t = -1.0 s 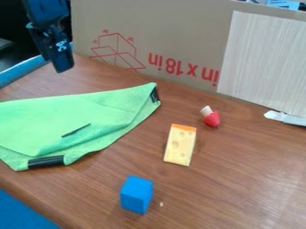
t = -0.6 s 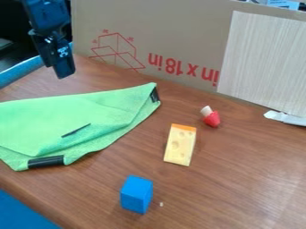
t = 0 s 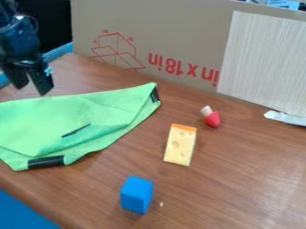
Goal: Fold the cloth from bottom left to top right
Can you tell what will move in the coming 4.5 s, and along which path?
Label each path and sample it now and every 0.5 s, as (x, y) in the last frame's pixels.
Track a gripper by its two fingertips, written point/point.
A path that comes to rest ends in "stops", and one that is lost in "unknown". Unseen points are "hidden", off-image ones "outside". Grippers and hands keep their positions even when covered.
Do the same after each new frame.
green cloth: (60, 122) (60, 122) (60, 122) (60, 122) (60, 122) (61, 122) (65, 123) (75, 121) (99, 117) (124, 113)
black robot gripper: (46, 92)/(22, 87) (25, 92)/(0, 88) outside outside outside outside (2, 105)/(0, 106) (22, 88)/(15, 88) (79, 80)/(71, 81) (135, 72)/(127, 74)

